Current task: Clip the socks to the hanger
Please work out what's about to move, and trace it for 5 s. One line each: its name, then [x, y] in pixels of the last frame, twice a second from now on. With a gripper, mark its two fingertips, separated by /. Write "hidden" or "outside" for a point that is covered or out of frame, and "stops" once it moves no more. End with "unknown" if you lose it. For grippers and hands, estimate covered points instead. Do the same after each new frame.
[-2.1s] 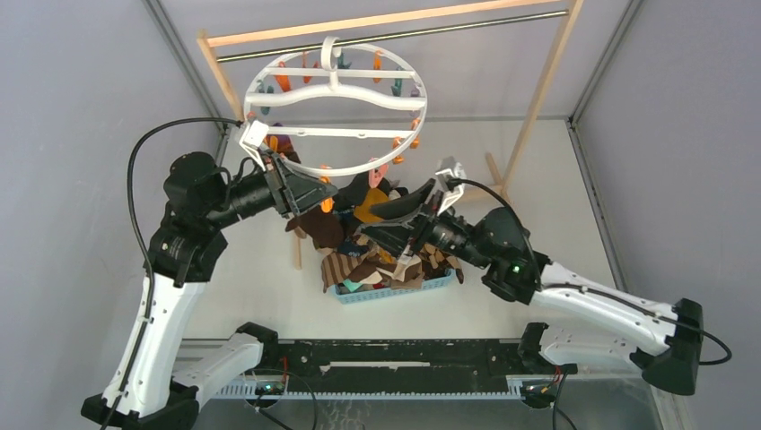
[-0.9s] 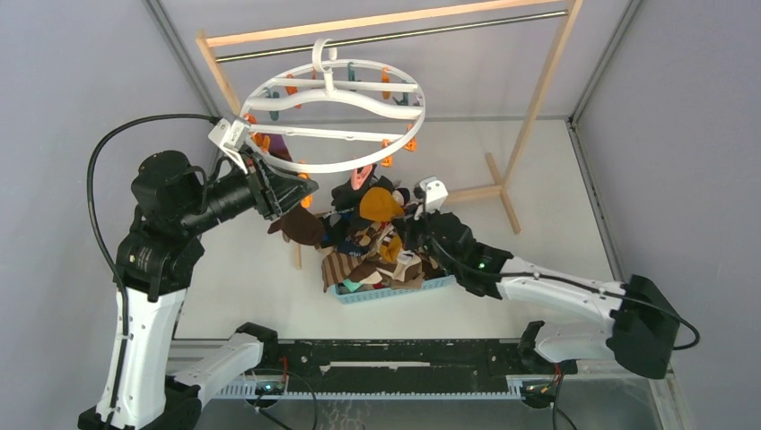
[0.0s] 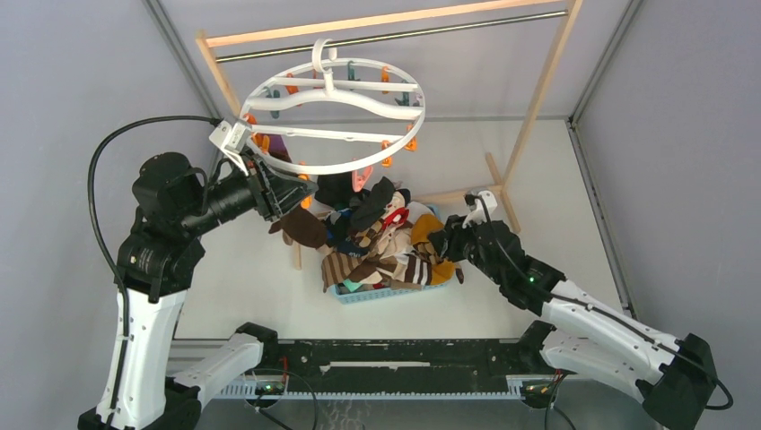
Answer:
mustard sock with striped cuff: [429, 253] [435, 264] [436, 258] [436, 258] [435, 258] [434, 260] [434, 265] [434, 267] [432, 265] [416, 265] [379, 272]
robot's right gripper: [429, 234]/[440, 232] [400, 253]/[412, 245] [410, 290]/[422, 280] [415, 279]/[423, 274] [422, 263]/[422, 263] [419, 276]/[433, 267] [419, 264]/[431, 259] [414, 267]/[420, 264] [416, 264]/[416, 264] [409, 261]/[409, 261] [357, 239]/[357, 239]

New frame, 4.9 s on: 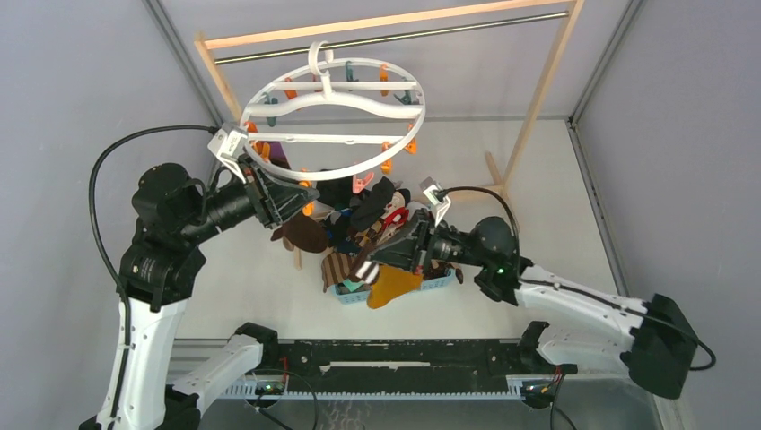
white round clip hanger: [333, 118] [333, 118] [333, 118] [333, 118] [333, 118] [333, 118] [333, 118] [333, 119] [342, 108] [345, 106] [343, 101]
mustard sock with striped cuff: [386, 280] [353, 251] [319, 250] [318, 248] [318, 246] [315, 243] [314, 240] [313, 240] [316, 240] [326, 241] [345, 236]
robot's left gripper: [312, 187]/[316, 190] [314, 186]/[318, 189] [312, 186]/[316, 188] [309, 184]/[313, 186] [308, 183]/[313, 185] [308, 183]/[313, 185] [308, 183]/[312, 185] [305, 182]/[309, 184] [294, 178]/[315, 189] [280, 182]/[309, 195] [269, 181]/[300, 195]
robot's right gripper: [368, 252]/[368, 252] [335, 218]/[335, 218] [317, 218]/[317, 218] [319, 219]/[319, 219] [319, 217]/[319, 217] [316, 211]/[316, 211] [316, 209]/[316, 209] [314, 209]/[314, 209] [314, 206]/[314, 206] [331, 204]/[331, 204] [348, 208]/[362, 201]

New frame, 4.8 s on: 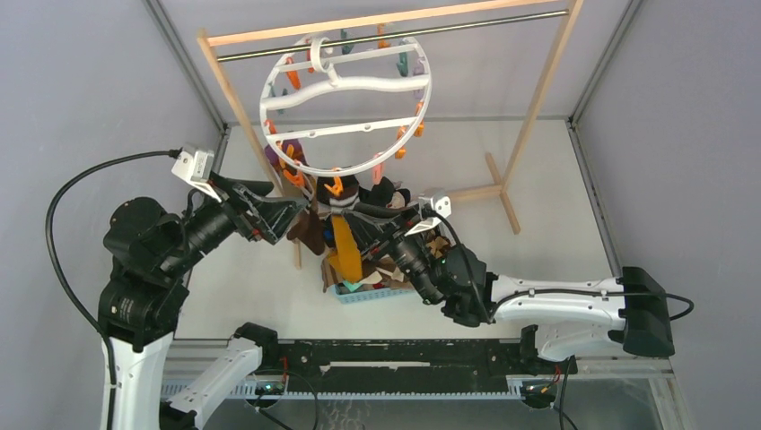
mustard sock with striped cuff: [345, 238] [345, 232] [345, 232] [342, 234] [336, 236] [334, 237] [314, 241] [306, 225] stops
robot's left gripper: [275, 183]/[304, 195] [265, 182]/[297, 195] [267, 185]/[299, 198] [267, 186]/[299, 198] [267, 187]/[299, 200] [277, 195]/[306, 209] [304, 191]/[326, 200] [308, 183]/[325, 188] [317, 184]/[319, 184] stops
robot's right gripper: [345, 208]/[356, 203] [381, 198]/[394, 191] [394, 182]/[409, 174] [369, 175]/[388, 165] [371, 170]/[378, 166] [361, 184]/[368, 180] [329, 193]/[336, 189] [314, 196]/[321, 192] [307, 201]/[317, 195] [326, 211]/[336, 198] [318, 213]/[319, 205]

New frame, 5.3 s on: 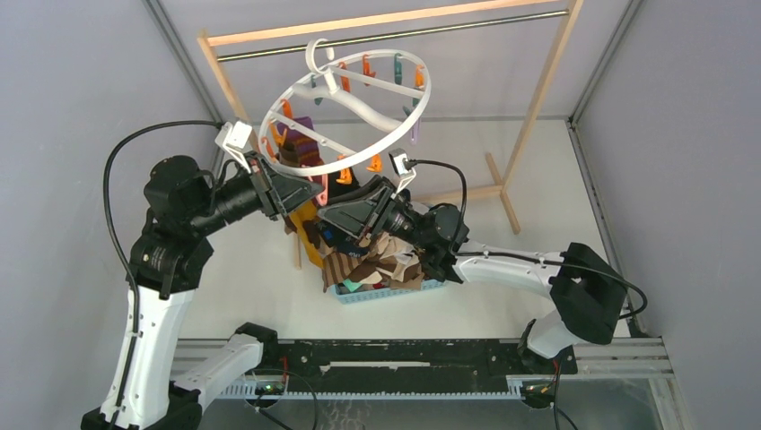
white round clip hanger: [344, 112] [343, 113] [342, 115] [339, 115] [334, 118] stops
mustard sock with striped cuff: [304, 221] [304, 222] [303, 223] [297, 221] [290, 218] stops
robot's left gripper: [318, 184]/[320, 185] [315, 186]/[317, 187] [310, 186]/[319, 191] [287, 188]/[309, 195] [291, 183]/[309, 189] [291, 182]/[304, 186] [287, 180]/[304, 183] [292, 178]/[292, 178] stops
robot's right gripper: [319, 207]/[319, 201] [316, 202]/[315, 200] [314, 196]/[314, 196] [307, 198]/[307, 198] [300, 195]/[300, 195] [296, 198]/[296, 198] [293, 198]/[293, 198] [295, 219]/[313, 205] [380, 204]/[398, 196] [383, 223]/[401, 217] [372, 208]/[388, 201]

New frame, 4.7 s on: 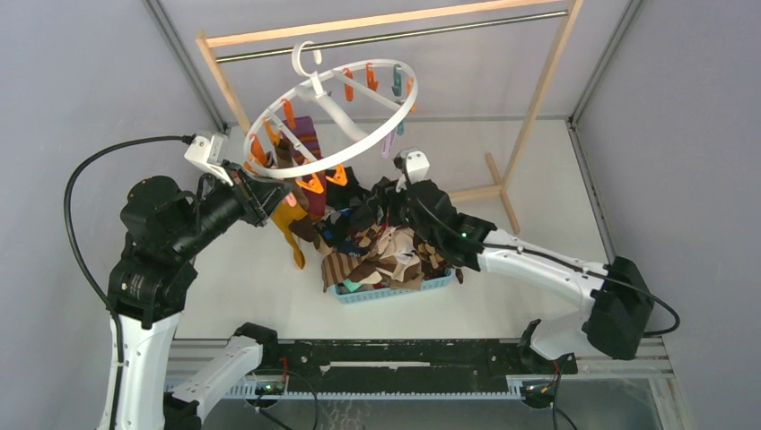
dark grey sock: [373, 203] [379, 209] [396, 215] stops
robot's left gripper: [289, 181]/[290, 181] [285, 181]/[286, 181] [283, 181]/[283, 181] [281, 181]/[282, 181] [279, 182]/[280, 183] [279, 182]/[280, 182] [279, 182]/[279, 182] stops
robot's right gripper: [371, 201]/[390, 195] [391, 223]/[403, 219] [404, 231]/[419, 225] [336, 295]/[341, 271] [319, 304]/[314, 283] [325, 294]/[318, 278] [322, 279]/[322, 279] [314, 259]/[314, 259] [311, 269]/[312, 255] [327, 282]/[328, 269] [328, 269]/[328, 269]

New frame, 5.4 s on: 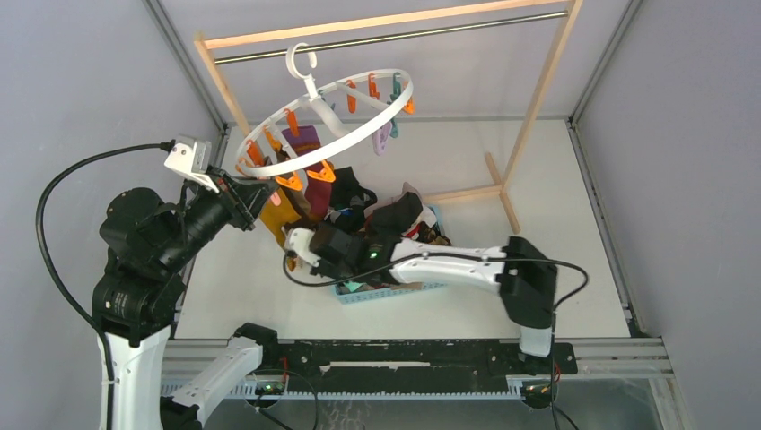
mustard sock with striped cuff: [278, 219] [278, 219] [278, 219] [278, 219] [279, 219] [279, 219] [280, 219] [287, 219] [290, 220] [293, 222] [296, 224]
brown and beige striped sock: hidden [332, 243] [343, 256] [386, 245] [389, 244] [393, 243] [386, 243] [354, 259] [336, 253] [331, 248] [328, 248]
robot's left gripper: [273, 179]/[274, 179] [273, 179]/[274, 179] [274, 179]/[275, 179] [274, 178]/[275, 178] [276, 178]/[277, 178] [276, 178]/[277, 178] [277, 178]/[278, 178] [292, 184]/[292, 184] [298, 186]/[299, 186] [307, 188]/[308, 189] [312, 190]/[313, 190]
robot's right gripper: [334, 261]/[334, 261] [338, 220]/[338, 220] [340, 203]/[340, 203] [404, 219]/[404, 219] [408, 215]/[413, 219] [404, 205]/[408, 206] [397, 208]/[397, 208] [352, 236]/[352, 236] [324, 216]/[324, 216] [320, 230]/[320, 230] [323, 218]/[323, 218]

